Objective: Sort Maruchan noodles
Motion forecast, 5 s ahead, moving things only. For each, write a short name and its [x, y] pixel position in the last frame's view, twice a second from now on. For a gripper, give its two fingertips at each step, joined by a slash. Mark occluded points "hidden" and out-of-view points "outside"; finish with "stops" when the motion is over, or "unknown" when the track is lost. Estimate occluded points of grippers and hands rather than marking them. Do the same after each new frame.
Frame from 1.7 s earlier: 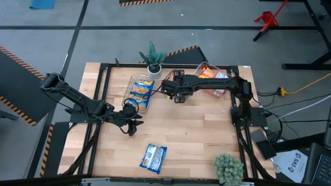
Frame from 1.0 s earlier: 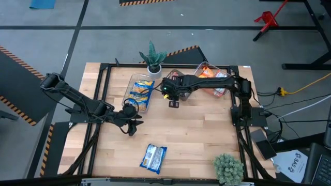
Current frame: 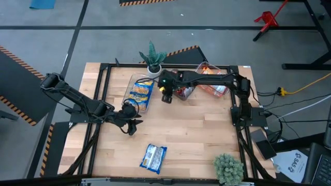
blue noodle packet: [154, 159] [154, 159] [154, 159] [154, 159] [154, 159] [154, 159] [154, 161] [153, 157] [145, 130] [138, 103] [134, 91]
robot's left gripper: [141, 117]/[143, 122] [141, 118]/[142, 123] [136, 134]/[136, 138] [138, 152]/[137, 157] [144, 164]/[142, 169] [146, 169]/[145, 174] [147, 167]/[146, 172] [142, 166]/[141, 171] [133, 157]/[132, 163] [127, 147]/[126, 153] [127, 141]/[126, 147]
robot's right gripper: [162, 91]/[163, 87] [168, 87]/[169, 83] [162, 111]/[162, 108] [157, 141]/[156, 136] [153, 152]/[152, 142] [152, 154]/[152, 143] [154, 158]/[153, 151] [153, 154]/[153, 154] [147, 134]/[147, 134] [137, 95]/[137, 95] [136, 84]/[136, 84]

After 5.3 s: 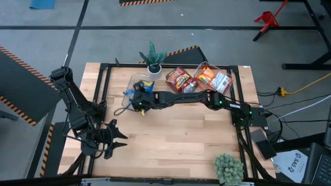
blue noodle packet: [136, 96] [135, 104] [139, 110] [139, 113] stops
clear container with blue packets: [139, 93] [139, 94] [139, 101] stops
robot's left gripper: [127, 139]/[127, 145] [127, 139]/[127, 145] [127, 139]/[127, 144] [129, 136]/[129, 141] [129, 133]/[130, 139] [128, 124]/[128, 129] [119, 106]/[118, 111] [106, 94]/[103, 99] [116, 105]/[114, 110] [125, 119]/[123, 123] [129, 118]/[127, 122]
robot's right gripper: [137, 91]/[136, 90] [139, 108]/[137, 104] [141, 117]/[139, 109] [144, 116]/[143, 111] [142, 116]/[142, 111] [149, 100]/[149, 95] [178, 87]/[178, 81] [200, 79]/[201, 74] [211, 82]/[212, 79] [208, 89]/[210, 87] [208, 90]/[209, 88]

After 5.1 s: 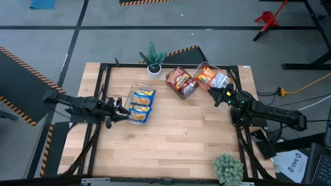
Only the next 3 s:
robot's left gripper: [131, 115]/[129, 119] [132, 104]/[132, 108] stops

